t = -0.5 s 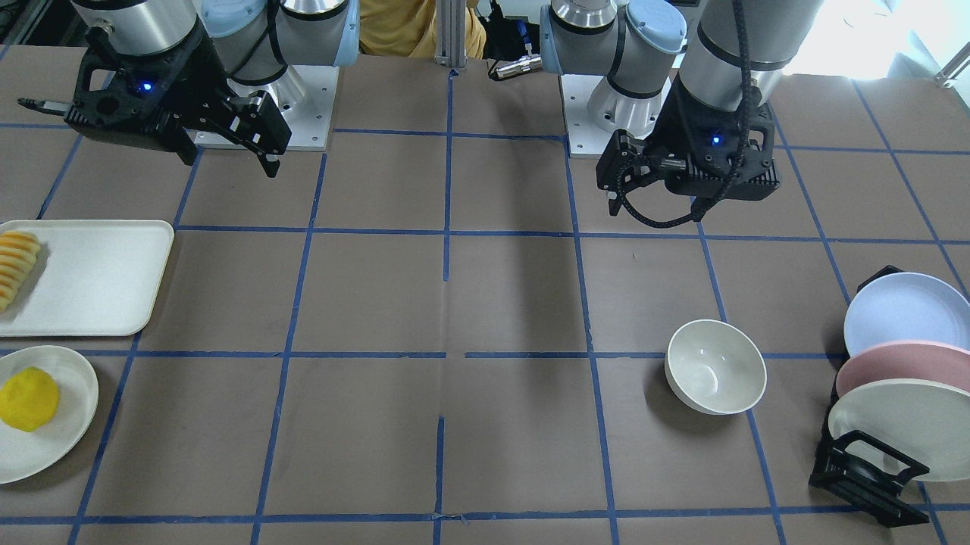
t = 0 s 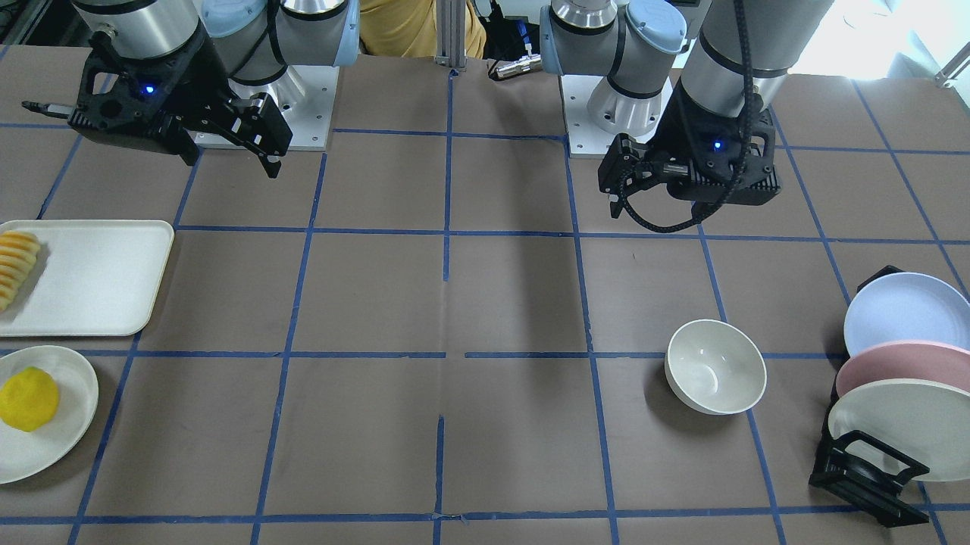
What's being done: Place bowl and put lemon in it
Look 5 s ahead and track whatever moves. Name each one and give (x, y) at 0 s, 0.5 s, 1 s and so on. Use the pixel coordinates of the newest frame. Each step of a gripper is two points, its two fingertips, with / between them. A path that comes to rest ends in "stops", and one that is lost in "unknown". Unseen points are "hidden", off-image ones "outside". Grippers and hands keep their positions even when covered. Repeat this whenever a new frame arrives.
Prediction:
white bowl: (715, 366) (715, 366) (715, 366) (715, 366) (715, 366) (715, 366) (708, 357) (684, 349) (568, 341) (499, 346) (462, 350)
yellow lemon: (29, 398) (29, 398) (29, 398) (29, 398) (29, 398) (29, 398) (28, 396) (29, 389) (37, 351) (96, 323) (159, 300)
robot's left gripper: (691, 220)/(617, 215) (755, 270)/(689, 266) (789, 333)/(733, 327) (774, 360)/(724, 352) (768, 371)/(726, 366) (758, 374)/(736, 372) (748, 371)/(748, 371) (722, 356)/(722, 356) (609, 344)/(609, 344) (529, 354)/(529, 354) (501, 354)/(501, 354)
robot's right gripper: (274, 173)/(199, 161) (275, 174)/(201, 162) (259, 199)/(189, 185) (144, 271)/(76, 258) (62, 363)/outside (45, 400)/outside (61, 400)/outside (51, 393)/(5, 396) (57, 353)/(8, 354) (120, 323)/(69, 320) (203, 300)/(152, 297)

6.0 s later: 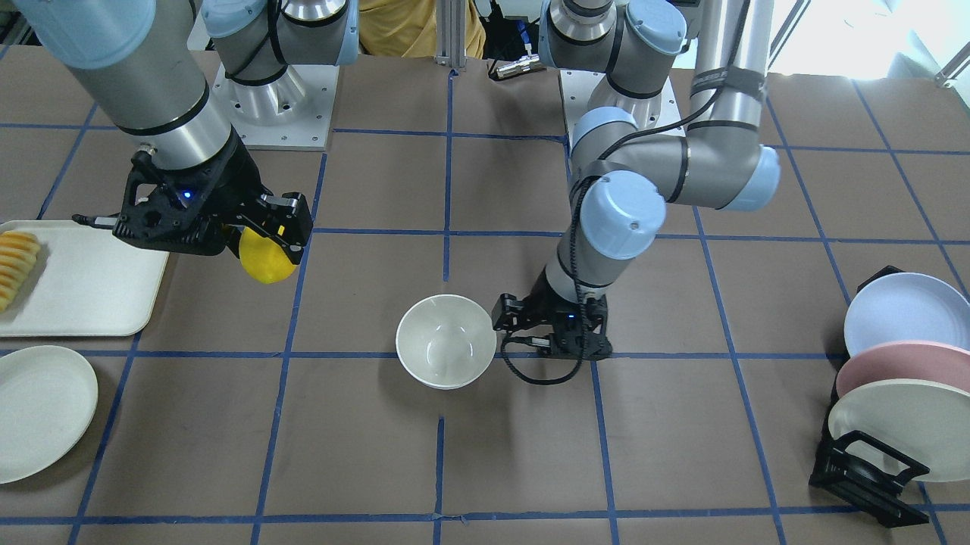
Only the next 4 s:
yellow lemon: (267, 256) (336, 291) (402, 324) (425, 331) (439, 339) (440, 348) stops
robot's left gripper: (552, 339)/(508, 337) (679, 293)/(617, 284) (698, 224)/(629, 215) (680, 197)/(610, 188) (680, 194)/(611, 186) (693, 196)/(620, 189) (697, 217)/(623, 211) stops
robot's right gripper: (297, 258)/(249, 253) (338, 274)/(292, 269) (428, 325)/(386, 323) (455, 336)/(416, 334) (459, 339)/(420, 337) (468, 350)/(413, 347) (430, 312)/(368, 306) (336, 226)/(268, 212) (295, 210)/(228, 195)

